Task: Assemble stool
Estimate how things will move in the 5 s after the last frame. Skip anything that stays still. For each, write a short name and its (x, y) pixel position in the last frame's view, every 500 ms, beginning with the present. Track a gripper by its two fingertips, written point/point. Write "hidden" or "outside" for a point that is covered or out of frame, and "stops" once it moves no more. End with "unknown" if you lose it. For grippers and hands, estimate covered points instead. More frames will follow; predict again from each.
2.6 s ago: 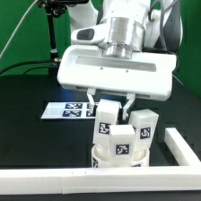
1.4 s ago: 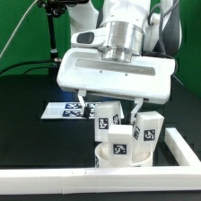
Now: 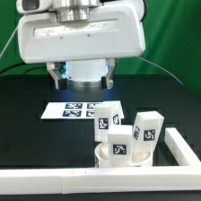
white stool leg: (107, 128) (107, 128) (107, 128) (107, 128) (108, 128) (111, 129) (114, 130) (116, 132) (120, 133) (127, 134) (128, 134)
white stool leg: (120, 146) (120, 146) (120, 146) (120, 146) (119, 146) (122, 147) (128, 148) (135, 148) (141, 147) (151, 147) (154, 147)
white stool leg: (147, 135) (147, 135) (147, 135) (147, 135) (147, 135) (148, 135) (151, 134) (152, 133) (154, 133) (158, 131) (158, 130)
round white stool seat: (124, 159) (124, 159) (124, 159) (124, 159) (123, 159) (125, 159) (128, 160) (131, 160) (134, 160) (141, 160) (142, 159)
gripper: (65, 89)/(102, 88) (67, 93)/(104, 92) (80, 110)/(115, 111) (86, 114)/(119, 116) (95, 114)/(111, 116) (97, 114)/(109, 118) (101, 116)/(102, 123) (108, 115)/(103, 123) (113, 117)/(102, 125) (124, 116)/(115, 124) (127, 110)/(116, 125)

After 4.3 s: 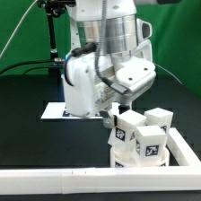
white stool leg: (126, 133) (128, 134) (128, 134) (128, 134) (128, 134) (128, 134) (128, 134) (128, 134) (126, 135) (122, 137) (121, 139)
white stool leg: (150, 147) (153, 147) (154, 146) (154, 146) (154, 146) (154, 146) (154, 146) (154, 146) (155, 145) (156, 143) (163, 143)
white stool leg: (157, 131) (158, 130) (158, 130) (158, 130) (158, 130) (158, 130) (158, 130) (158, 130) (153, 130) (144, 128) (145, 129)
gripper: (122, 117)/(112, 125) (126, 115)/(115, 126) (128, 97)/(129, 112) (117, 99)/(139, 109) (116, 101)/(151, 107) (114, 104)/(154, 102) (106, 104)/(143, 99) (104, 124)/(138, 116) (104, 132)/(139, 125) (111, 129)/(131, 128) (109, 131)/(130, 133)

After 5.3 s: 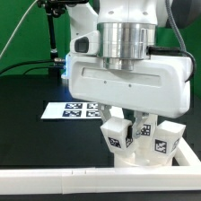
white stool leg: (119, 139) (129, 138) (127, 136) (129, 136) stops
white stool leg: (166, 143) (176, 142) (173, 144) stops
white stool leg: (146, 129) (153, 129) (156, 129) stops
round white stool seat: (143, 159) (152, 159) stops
gripper: (111, 132)/(130, 136) (127, 131)/(137, 136) (128, 127)/(131, 134) (131, 126)/(133, 135) (129, 107)/(149, 117) (116, 98)/(145, 104) (114, 101)/(147, 103) (112, 102)/(150, 103) (109, 108)/(148, 105) (106, 114)/(141, 108) (108, 117)/(136, 109)

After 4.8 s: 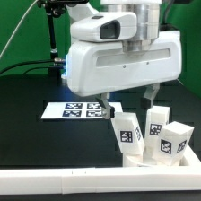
white stool leg: (129, 136) (129, 136) (129, 136) (129, 136) (127, 137) (128, 139) (127, 140) (125, 140) (125, 140) (128, 141) (141, 142)
white stool leg: (172, 144) (172, 144) (172, 144) (172, 144) (169, 142) (167, 141) (165, 140) (163, 140) (162, 140) (162, 139) (161, 135)
white stool leg: (156, 129) (156, 129) (156, 129) (156, 129) (148, 129) (141, 130) (136, 130) (135, 130) (132, 131) (129, 131) (130, 133)
round white stool seat: (151, 159) (151, 159) (151, 159) (151, 159) (146, 159) (144, 159) (141, 159) (140, 159) (139, 159) (139, 159) (142, 158)
gripper: (111, 117)/(142, 109) (114, 118)/(133, 109) (114, 126)/(121, 114) (123, 133)/(130, 120) (121, 130)/(130, 123) (118, 128)/(133, 125) (116, 128)/(137, 129) (119, 128)/(138, 132) (123, 127)/(134, 135) (128, 130)/(131, 138) (153, 134)/(146, 140)

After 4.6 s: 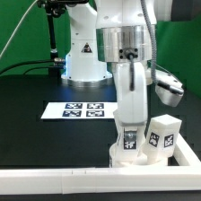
white stool leg: (129, 141) (144, 142) (160, 142) (168, 144) stops
white stool leg: (162, 139) (160, 135) (159, 131) (157, 129) stops
white stool leg: (128, 131) (131, 133) (134, 134) (134, 139) stops
round white stool seat: (139, 159) (143, 158) (147, 158) (151, 159) stops
gripper: (129, 130)/(131, 138) (163, 135)/(157, 141) (183, 135)/(178, 141) (178, 134)/(170, 141) (168, 110)/(174, 115) (161, 105)/(186, 105) (153, 110)/(199, 109) (147, 111)/(193, 109) (164, 115)/(197, 110) (155, 119)/(177, 111) (165, 124)/(178, 112)

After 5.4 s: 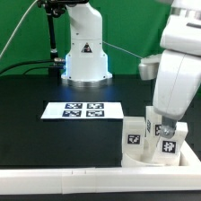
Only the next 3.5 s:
white stool leg: (170, 144) (169, 145) (165, 145) (164, 145) (156, 146) (146, 145) (142, 144) (137, 143)
white stool leg: (157, 129) (157, 129) (155, 129) (157, 129) (171, 133) (178, 136) (177, 138) (177, 140)
white stool leg: (134, 139) (134, 139) (131, 139) (131, 139) (134, 133) (140, 130) (143, 130) (146, 130)
gripper: (168, 134)/(175, 121) (164, 140)/(171, 128) (162, 137)/(169, 130) (157, 135)/(174, 133) (145, 135)/(168, 137) (137, 131)/(155, 138) (130, 127)/(140, 136) (129, 121)/(142, 135)

